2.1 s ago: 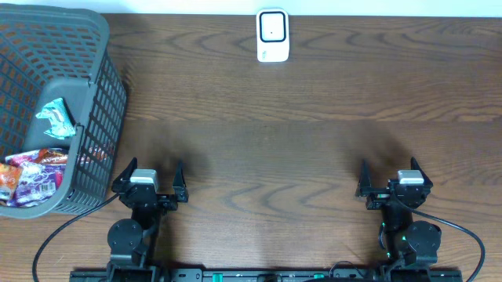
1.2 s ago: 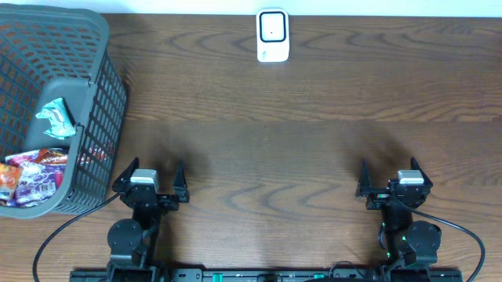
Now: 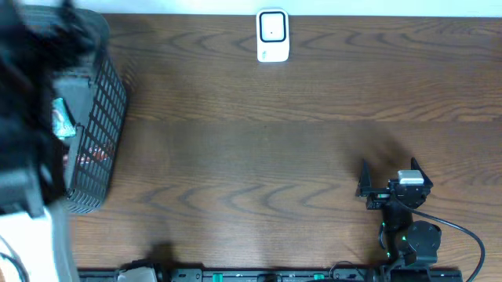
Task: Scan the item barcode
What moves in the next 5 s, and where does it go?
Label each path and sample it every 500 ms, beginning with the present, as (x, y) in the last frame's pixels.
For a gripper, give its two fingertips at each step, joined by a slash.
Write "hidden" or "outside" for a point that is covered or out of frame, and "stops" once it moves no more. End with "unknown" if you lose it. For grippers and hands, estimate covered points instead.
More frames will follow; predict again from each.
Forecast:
red-brown candy bar: (74, 155) (74, 155) (74, 155) (74, 155) (74, 155) (74, 154) (75, 151) (76, 148) (75, 142) (69, 130) (62, 117)
robot's left gripper: outside outside/(26, 83) (26, 165)/(48, 127) (63, 161)/(80, 127) (72, 176)/(90, 143) (76, 155)/(78, 152) (35, 94)/(35, 93) (21, 117)/(43, 78) (66, 157)/(81, 123) (76, 148)/(88, 122) (79, 136)/(80, 135)

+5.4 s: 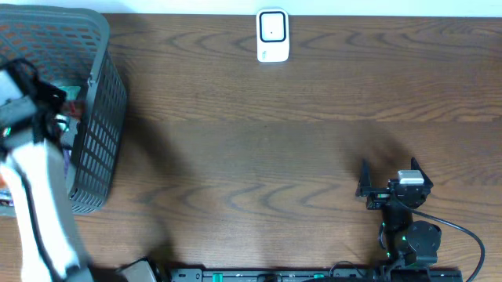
red-brown candy bar: (56, 107) (90, 72) (183, 60) (269, 75) (295, 90) (300, 90) stops
robot's left gripper: (42, 101)/(43, 99) (37, 60)/(38, 59) (207, 55)/(208, 54) (275, 75)/(282, 76) (257, 56)/(280, 57) (172, 48)/(206, 46) (21, 80)/(48, 52) (18, 166)/(35, 126) (35, 181)/(62, 149) (37, 182)/(69, 155) (50, 181)/(67, 167)

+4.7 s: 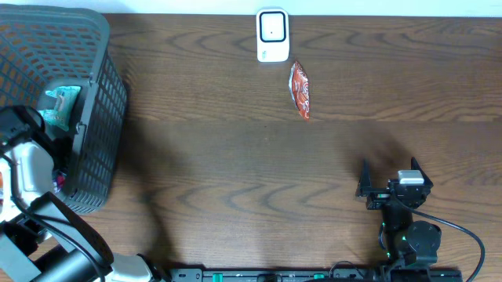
purple square packet: (38, 177) hidden hidden (58, 59) (169, 31) (221, 67) (263, 96) stops
small orange packet: (6, 181) (6, 181) hidden hidden (21, 175) (21, 175) (21, 175) (21, 175) hidden hidden hidden
robot's left gripper: (41, 183)/(73, 157) (58, 176)/(65, 170) (59, 129)/(61, 127) (2, 55)/(4, 54) (184, 39)/(186, 38) (245, 84)/(247, 83) (254, 82)/(268, 80) (81, 69)/(103, 54) outside/(2, 112) outside/(22, 160) (11, 178)/(35, 170)

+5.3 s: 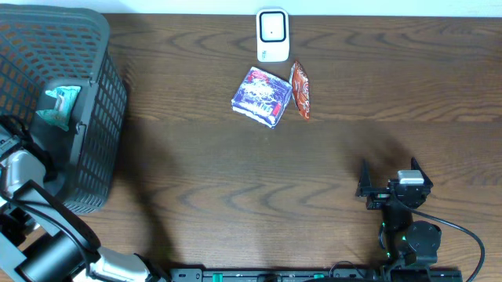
small orange packet: hidden hidden hidden (2, 56) (137, 41) (248, 96) (243, 143) stops
robot's left gripper: (13, 182)/(37, 174) (31, 172)/(33, 172) (41, 152)/(43, 152) outside/(2, 74) (144, 38)/(145, 38) (254, 102)/(255, 102) (239, 126)/(252, 121) (217, 92)/(248, 81) (134, 70)/(169, 54) (15, 57)/(45, 26) outside/(1, 58)

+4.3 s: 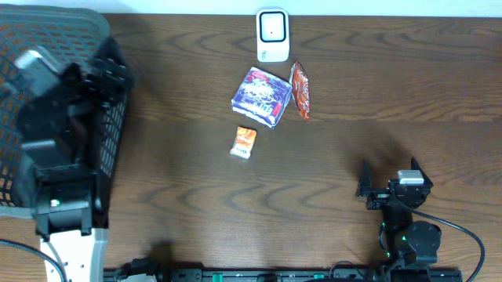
teal packet: hidden (60, 107) (60, 107) (60, 107) hidden hidden hidden (136, 55) (163, 86) (197, 124) (213, 143)
robot's left gripper: (71, 61)/(102, 37) outside outside/(33, 74) (25, 101)/(66, 92) (53, 103)/(84, 99) (67, 107)/(70, 107) (0, 65)/(6, 62) (116, 50)/(122, 49) (214, 91)/(218, 91) (220, 127)/(224, 127) (204, 129)/(230, 128)

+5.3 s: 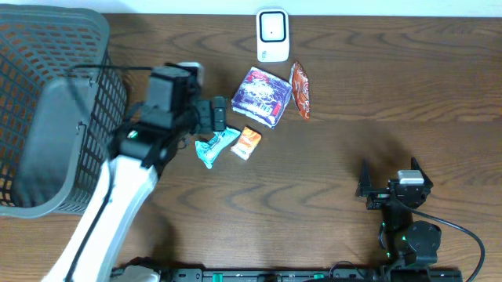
robot's left gripper: (187, 106)/(226, 106) (172, 120)/(213, 120) stops
robot's right gripper: (364, 160)/(409, 158) (364, 160)/(409, 158) (359, 157)/(403, 151) (342, 179)/(380, 150) (338, 139)/(377, 112) (306, 129)/(332, 114) (293, 126)/(315, 124) (303, 75)/(335, 73) (290, 73)/(309, 73) (264, 92)/(290, 98) (247, 98)/(278, 101)

